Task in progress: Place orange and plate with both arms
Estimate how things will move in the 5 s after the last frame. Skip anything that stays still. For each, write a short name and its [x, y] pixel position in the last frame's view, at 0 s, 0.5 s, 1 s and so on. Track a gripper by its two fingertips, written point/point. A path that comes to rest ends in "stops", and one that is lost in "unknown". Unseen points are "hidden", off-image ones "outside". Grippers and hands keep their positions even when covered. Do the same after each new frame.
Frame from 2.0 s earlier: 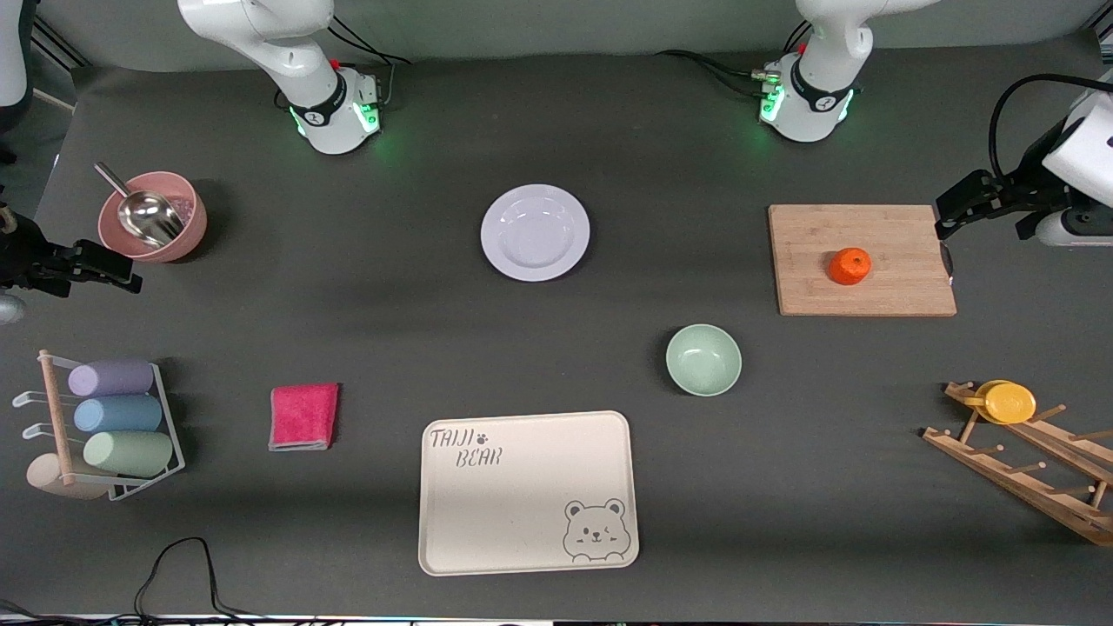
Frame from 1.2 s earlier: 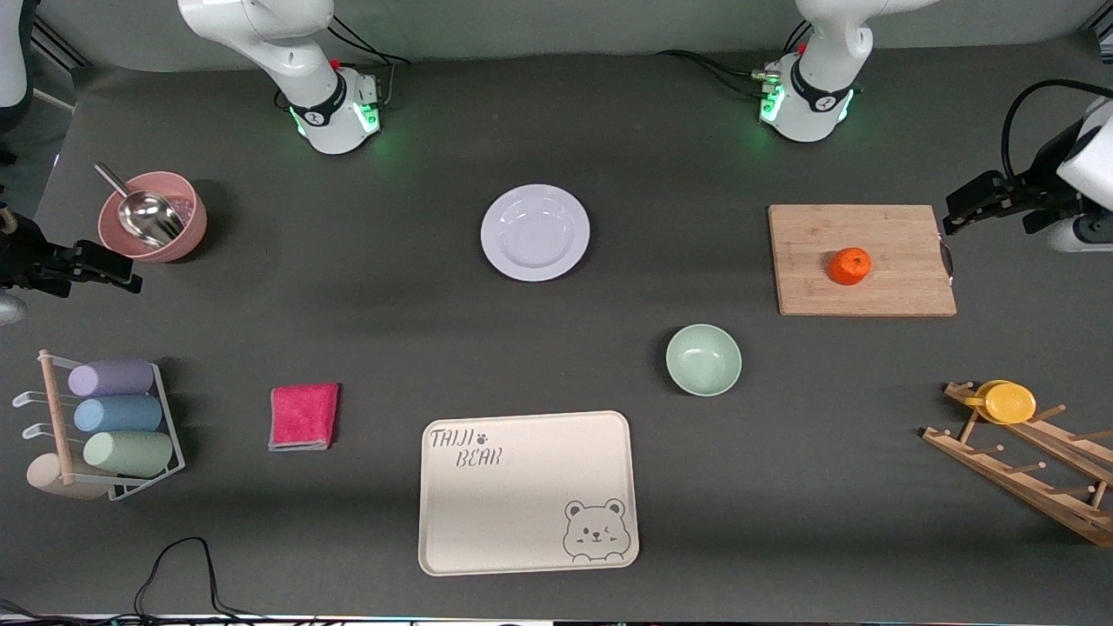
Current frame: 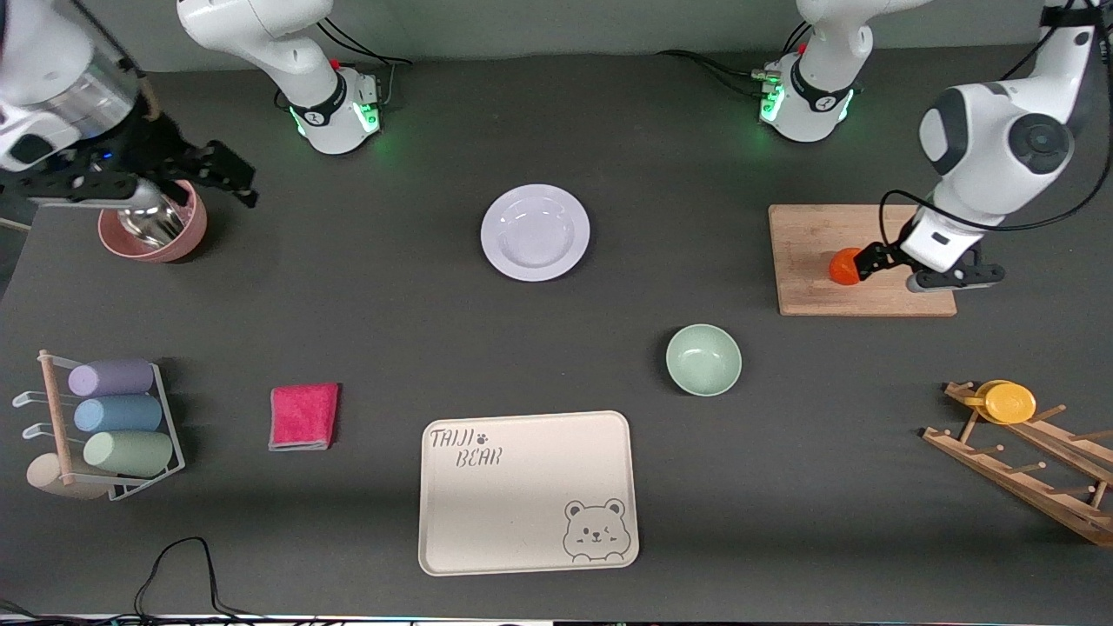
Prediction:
orange: [849, 266] [849, 266] [849, 266] [849, 266] [850, 266] [870, 260] [889, 232] [826, 193] [693, 166] [587, 165] [555, 193]
robot's left gripper: [864, 276]/[914, 271] [840, 274]/[884, 269] [832, 272]/[875, 267] [830, 271]/[872, 266] [833, 272]/[865, 269] [849, 268]/[884, 265] [878, 236]/[920, 235] [819, 206]/[860, 202] [646, 168]/[690, 159] [561, 172]/[602, 158] [536, 210]/[570, 194]
robot's right gripper: [188, 202]/[250, 204] [271, 174]/[331, 172] [280, 166]/[338, 162] [277, 189]/[324, 176] [342, 210]/[368, 188] [385, 228]/[397, 204] [410, 233]/[415, 208] [417, 235]/[419, 213] [418, 237]/[420, 218] [422, 236]/[424, 224] [424, 234]/[425, 226]

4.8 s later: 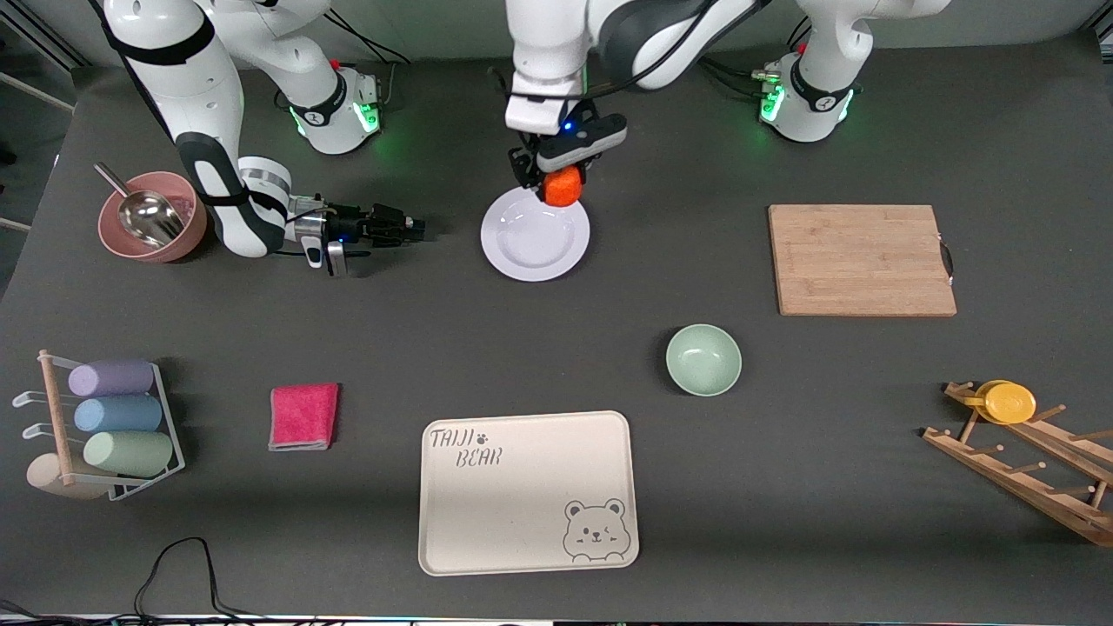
orange: [560, 184] [547, 210] [537, 225] hidden hidden [534, 240] hidden [534, 240] stops
robot's left gripper: [542, 199]/[578, 183] [535, 225]/[566, 208] [524, 236]/[552, 221] [518, 238]/[544, 221] [519, 244]/[545, 227] [516, 251]/[554, 231] [549, 289]/[598, 275] [663, 345]/[724, 337] [819, 355]/[888, 349] [887, 309]/[962, 309] [947, 282]/[1021, 286]
robot's right gripper: [424, 235]/[425, 226] [424, 234]/[425, 227] [424, 240]/[425, 232] [423, 241]/[425, 234] [423, 242]/[425, 235] [423, 242]/[425, 235] [426, 248]/[428, 241] [457, 252]/[459, 244] [488, 253]/[491, 245] [496, 251]/[498, 247] [499, 250]/[499, 249]

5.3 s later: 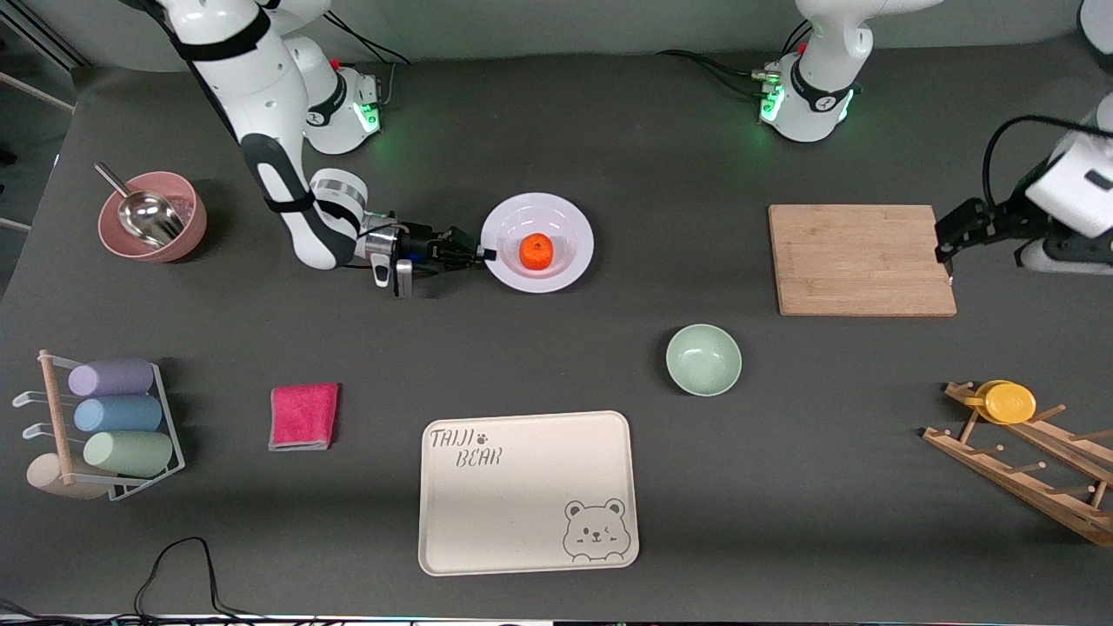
orange: [536, 252] [531, 261] [534, 317] [531, 426] [535, 481] stops
pale lavender plate: [537, 242] [534, 250] [537, 309] [536, 415] [539, 471] stops
robot's left gripper: [942, 259]/[1015, 262] [957, 228]/[1033, 232] [947, 234]/[1020, 239] [965, 232]/[1041, 236] [977, 233]/[1055, 236] [984, 234]/[1061, 237] [987, 235]/[1064, 237] [987, 237]/[1064, 238] [987, 239]/[1064, 241] stops
robot's right gripper: [497, 257]/[497, 256] [488, 265]/[488, 264] [488, 322]/[488, 321] [484, 439]/[484, 438] [488, 488]/[488, 488] [490, 481]/[490, 480] [484, 482]/[485, 482] [481, 483]/[484, 482] [476, 488]/[480, 486] [443, 488]/[453, 484] [361, 480]/[383, 468]

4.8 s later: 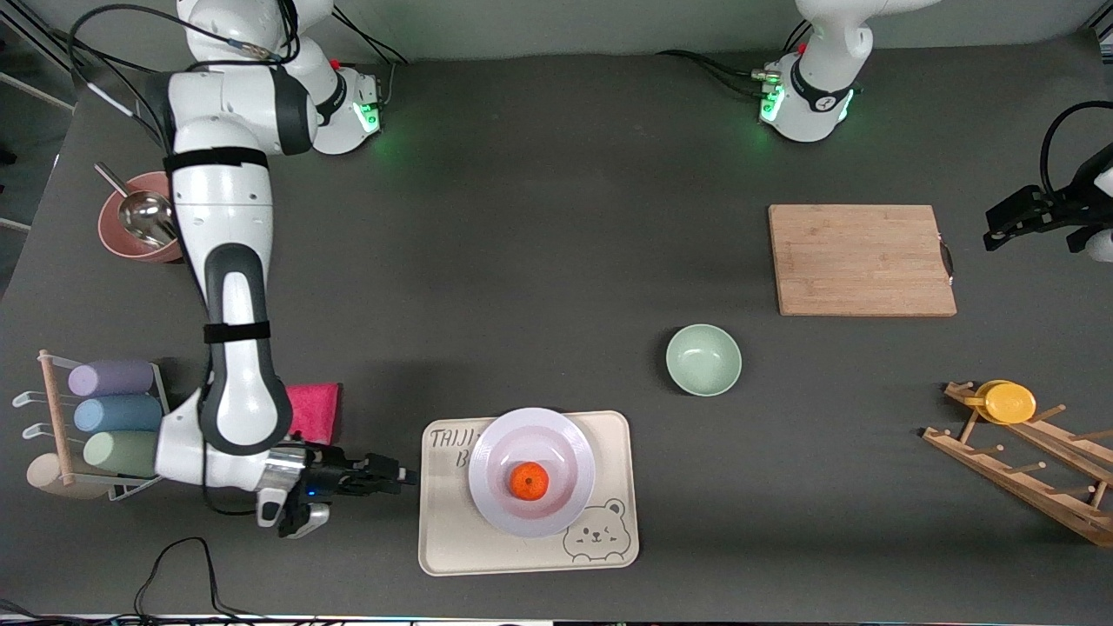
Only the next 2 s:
robot's right gripper: [410, 488]/[424, 480] [292, 457]/[321, 439] [115, 365]/[173, 336] [68, 303]/[136, 283] [76, 289]/[143, 278]

